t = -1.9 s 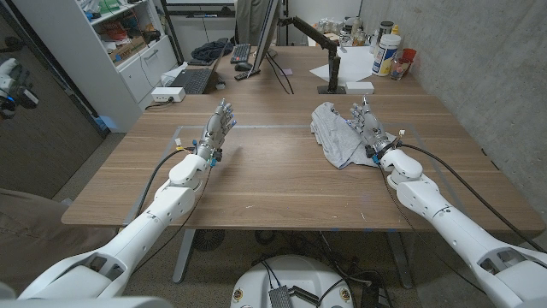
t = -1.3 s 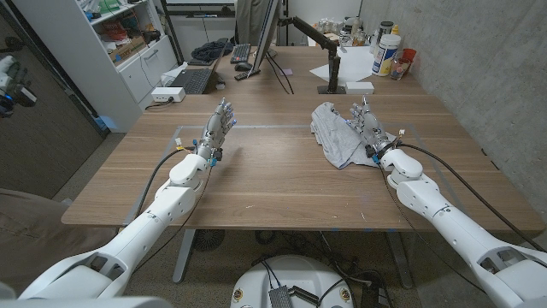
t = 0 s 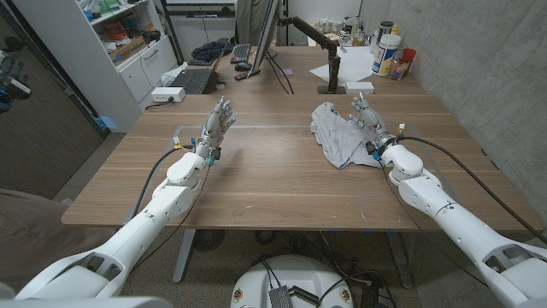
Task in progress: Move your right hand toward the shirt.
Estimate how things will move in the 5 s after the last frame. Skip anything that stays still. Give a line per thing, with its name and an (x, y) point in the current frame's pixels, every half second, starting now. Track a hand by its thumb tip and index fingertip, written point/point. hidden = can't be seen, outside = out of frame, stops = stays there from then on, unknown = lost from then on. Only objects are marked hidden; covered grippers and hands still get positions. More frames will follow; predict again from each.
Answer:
right robot hand: (361, 92)/(354, 98) (356, 90)/(352, 95) (350, 88)/(350, 93) (345, 89)/(349, 91) (342, 93)/(350, 91) (339, 96)/(350, 90) (336, 99)/(349, 89) (332, 102)/(345, 88) (329, 104)/(342, 88) stops
gloved human hand: (3, 52)/(13, 57) (0, 55)/(9, 56) (0, 58)/(9, 56) (0, 60)/(9, 56) (0, 62)/(10, 57) (0, 63)/(11, 58) (0, 64)/(12, 58) (0, 66)/(13, 59) (1, 67)/(15, 60) (2, 68)/(17, 61) (5, 70)/(23, 64)

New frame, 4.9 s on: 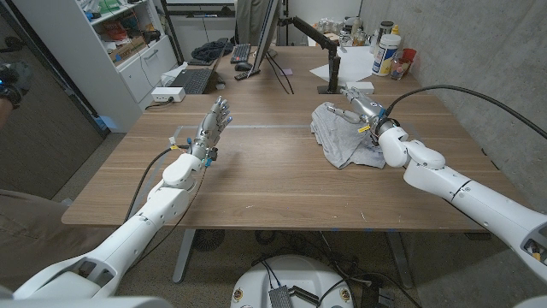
right robot hand: (327, 108)/(341, 90) (329, 109)/(343, 92) (330, 110)/(344, 95) (331, 113)/(344, 97) (331, 114)/(344, 99) (331, 114)/(344, 100) (331, 115)/(344, 101) (331, 116)/(344, 101) (329, 118)/(342, 101) stops
gloved human hand: (3, 69)/(21, 63) (12, 73)/(32, 67) (17, 74)/(37, 68) (19, 75)/(39, 69) (22, 76)/(41, 70) (25, 77)/(44, 71) (26, 78)/(46, 72) (27, 79)/(48, 73) (30, 80)/(49, 75) stops

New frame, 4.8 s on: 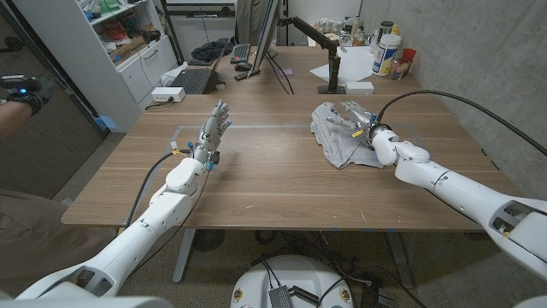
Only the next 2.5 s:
gloved human hand: (32, 82)/(51, 78) (33, 83)/(52, 79) (34, 83)/(54, 80) (38, 85)/(58, 81) (42, 87)/(63, 84) (45, 89)/(66, 86)

